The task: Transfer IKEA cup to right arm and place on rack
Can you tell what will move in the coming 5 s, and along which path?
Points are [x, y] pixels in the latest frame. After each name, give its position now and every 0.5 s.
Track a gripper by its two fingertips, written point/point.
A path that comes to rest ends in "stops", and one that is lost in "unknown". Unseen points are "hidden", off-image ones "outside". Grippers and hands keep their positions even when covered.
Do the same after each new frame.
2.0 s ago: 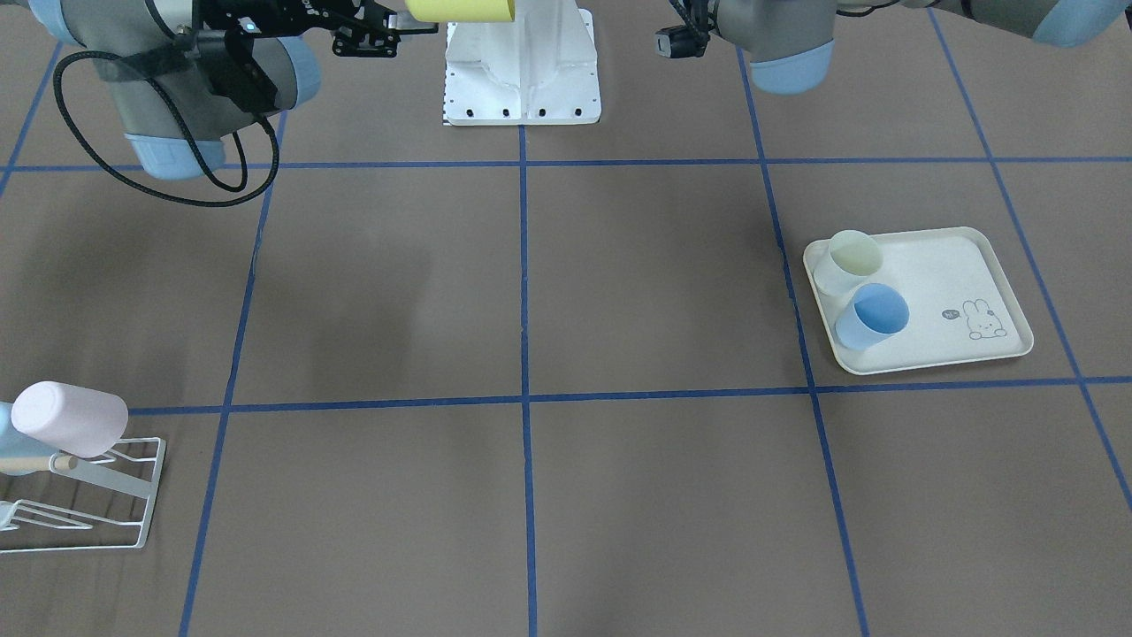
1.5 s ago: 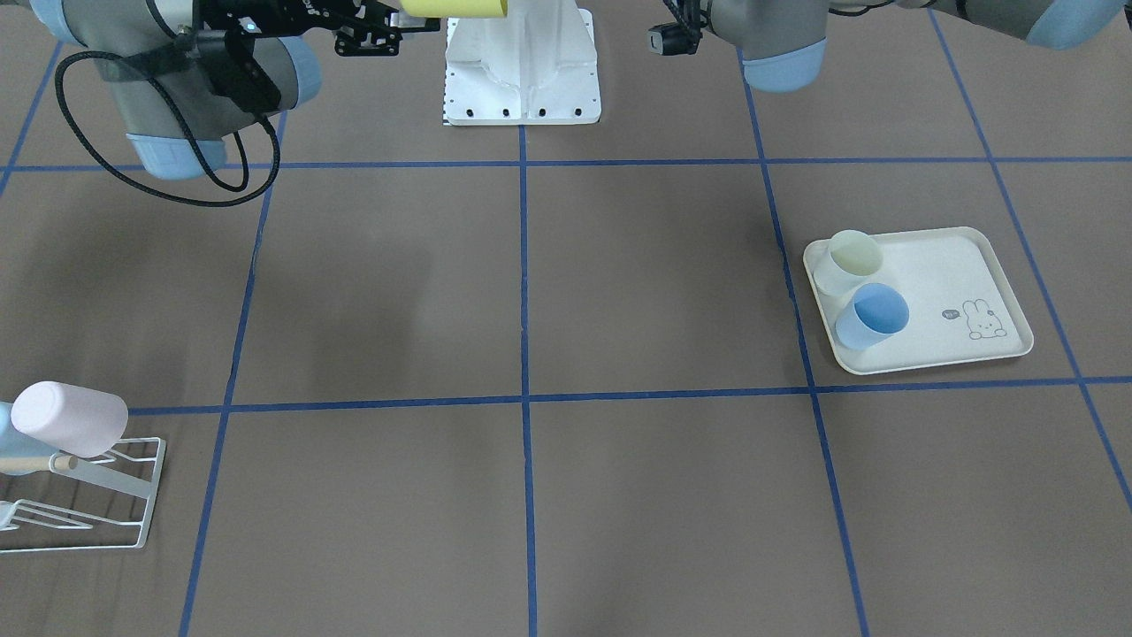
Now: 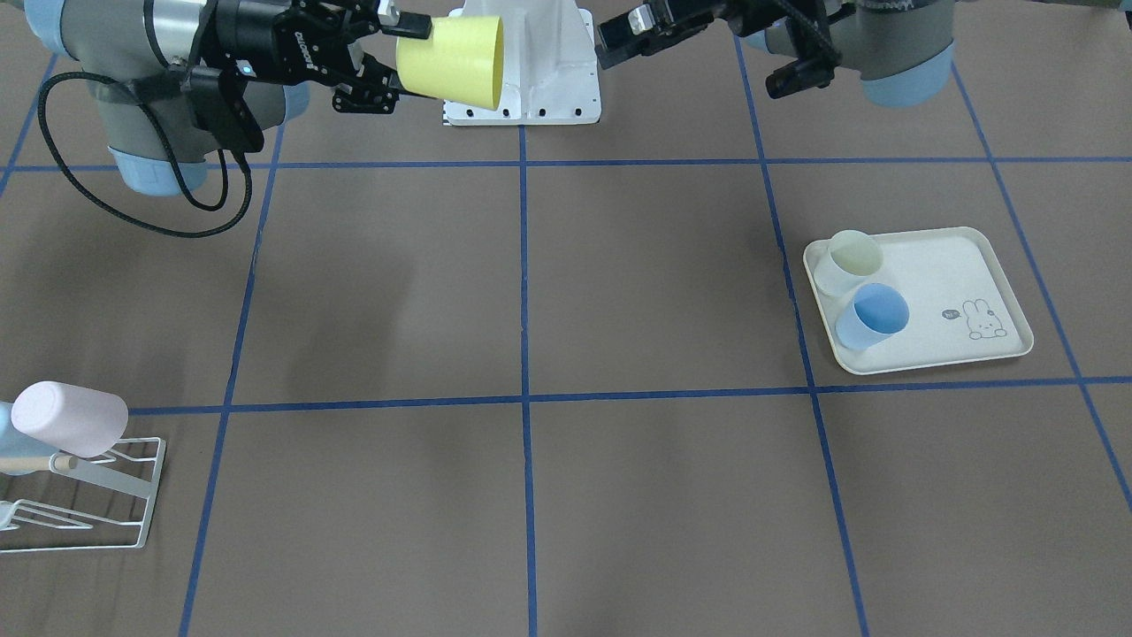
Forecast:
yellow cup: [451, 60] [415, 204] [292, 288] [156, 366] [22, 443] [15, 474] [8, 504] [5, 524] [12, 519] [18, 514] [25, 517]
robot's left gripper: [595, 56]/[599, 37] [656, 144]/[644, 131] [761, 231]/[730, 228] [887, 264]/[834, 269] [923, 265]/[866, 270] [925, 265]/[869, 271] [925, 265]/[869, 270] [924, 264]/[868, 269] [925, 265]/[870, 271] [948, 257]/[891, 264] [944, 246]/[890, 256]
robot's right gripper: [434, 28]/[443, 82] [412, 179]/[394, 221] [265, 290]/[225, 322] [117, 357]/[54, 383] outside outside outside outside outside [11, 497]/outside [25, 491]/outside

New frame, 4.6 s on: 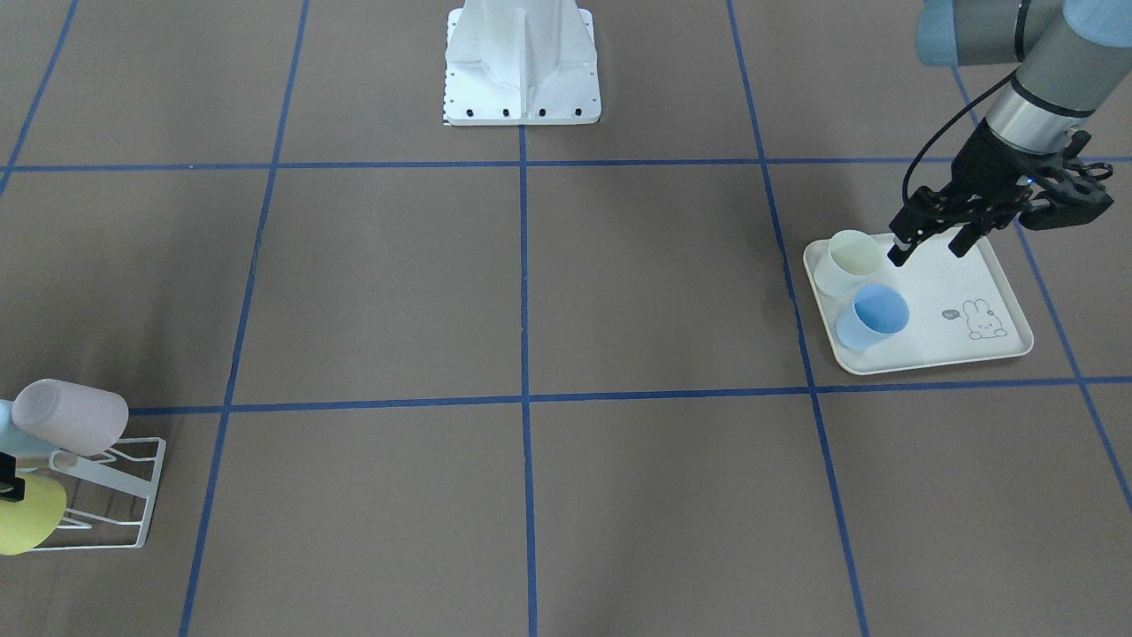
yellow cup: [19, 513] [26, 518] [33, 522] stops
cream white cup: [847, 264] [847, 264] [847, 264] [845, 258] [836, 230] [826, 203] [674, 153] [584, 112] [552, 83] [552, 73] [539, 55]
robot's left gripper: [952, 254]/[895, 262] [934, 245]/[880, 255] [902, 242]/[852, 249] [893, 250]/[858, 256] [861, 230]/[859, 230] [833, 194]/[831, 194] [702, 159]/[700, 159] [610, 107]/[609, 107] [582, 85]/[581, 84] [577, 73]/[577, 73] [569, 33]/[569, 34]
robot's right gripper: [14, 495]/outside [27, 490]/outside [27, 492]/outside [7, 499]/outside outside [133, 330]/[47, 354] [297, 228]/[227, 251] [397, 132]/[355, 177] [436, 52]/[426, 119] [444, 1]/[456, 73] outside/[482, 50]

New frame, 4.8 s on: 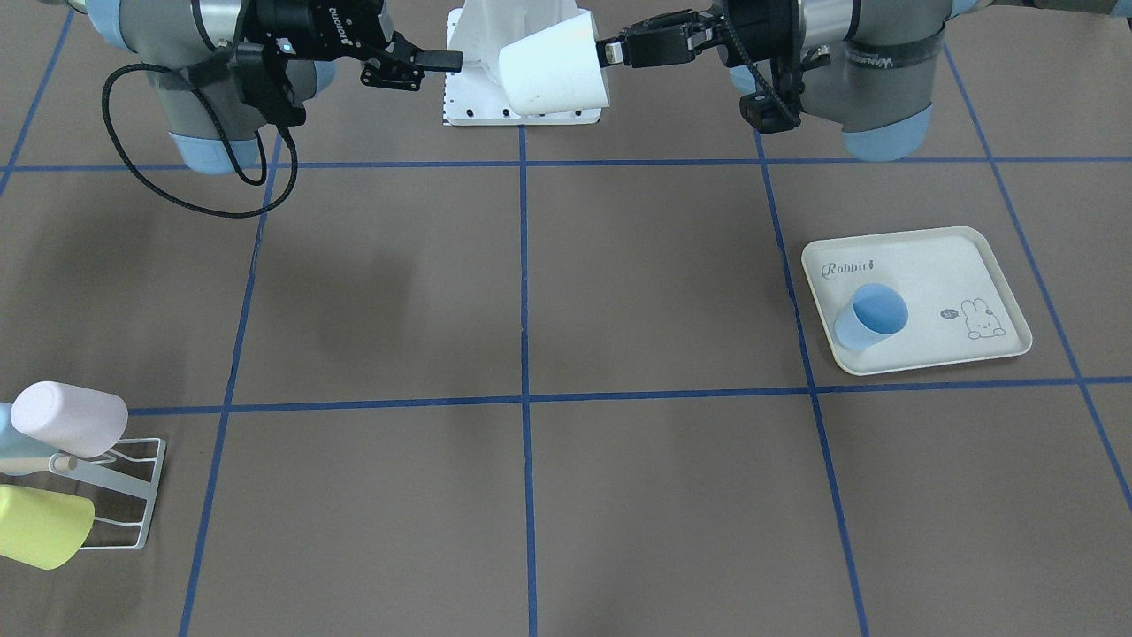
cream white cup: [552, 67] [527, 43] [508, 26] [504, 22] [501, 19] [493, 25] [483, 39] [424, 94] [249, 246] [73, 398] hidden
robot's left gripper: [578, 54]/[578, 55] [553, 19]/[553, 19] [537, 7]/[537, 8] outside outside outside outside [679, 95]/[680, 87] [760, 192]/[743, 186] [825, 255]/[792, 257] [874, 278]/[837, 284]
robot's right gripper: outside/[469, 59] outside/[490, 46] outside/[494, 43] outside/[497, 45] outside/[499, 47] outside/[501, 39] outside/[497, 37] [448, 77]/[450, 132] [316, 241]/[284, 280] [87, 369]/[21, 393] outside

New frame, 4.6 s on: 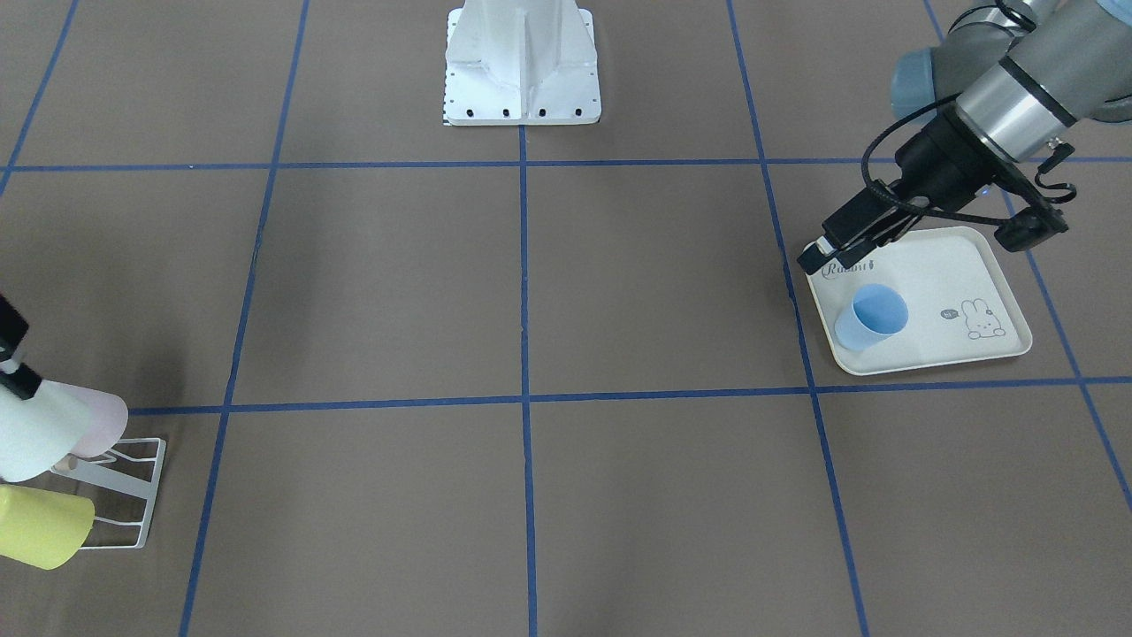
robot's left gripper: [837, 263]/[803, 266] [880, 279]/[844, 285] [889, 278]/[853, 286] [888, 277]/[853, 285] [887, 277]/[852, 284] [886, 276]/[851, 284] [886, 276]/[850, 284] [886, 276]/[852, 285] [907, 283]/[868, 291] [926, 292]/[879, 306] [926, 291]/[879, 307]
robot's right gripper: [38, 390]/outside outside outside outside outside outside outside outside outside outside outside

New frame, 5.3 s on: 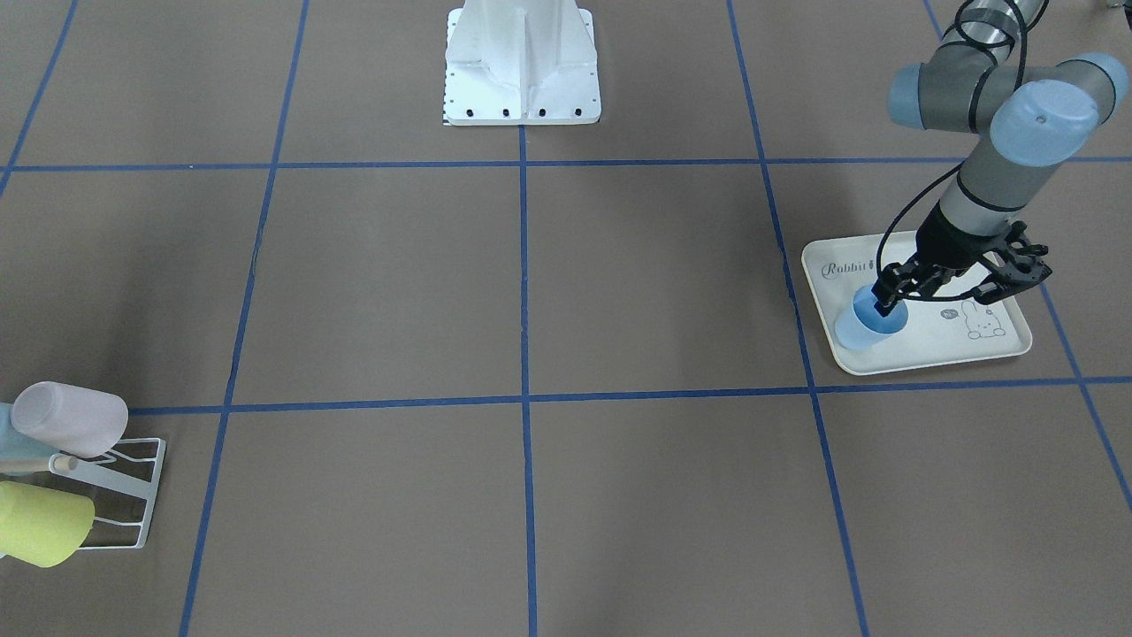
light blue cup: [870, 317] [859, 302] [795, 264] [703, 211] [587, 146] [500, 91] [498, 65] [495, 39] [492, 15] stops
robot's left gripper: [922, 296]/[880, 312] [886, 297]/[881, 298] [853, 254]/[852, 254] [704, 198]/[702, 198] [565, 127]/[564, 127] [532, 77]/[531, 77] [550, 63]/[550, 63] [528, 26]/[528, 26] outside stops
robot's right gripper: outside outside [99, 376]/[10, 398] [274, 246]/[199, 268] [377, 149]/[336, 194] [400, 69]/[398, 135] [412, 17]/[425, 91] outside/[463, 57] outside/[475, 46] outside/[479, 36] outside/[484, 31]

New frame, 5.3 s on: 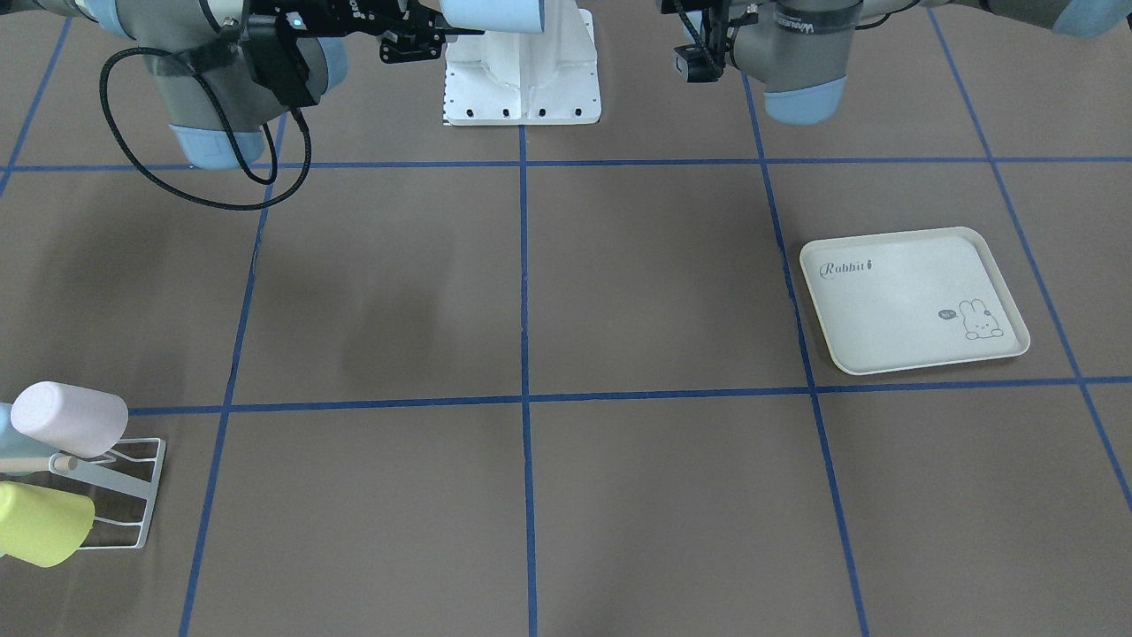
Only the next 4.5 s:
light blue cup: [493, 7] [495, 7] [421, 98] [336, 202] [226, 301] [70, 393] hidden hidden hidden hidden
robot's left gripper: outside outside [583, 13]/[593, 8] [666, 126]/[664, 110] [848, 245]/[820, 235] [1012, 289]/[958, 280] [1130, 293]/[1055, 286] outside/[1073, 279] stops
robot's right gripper: outside/[489, 21] outside/[488, 19] outside/[467, 39] [368, 132]/[361, 187] [190, 294]/[156, 325] outside outside outside outside outside

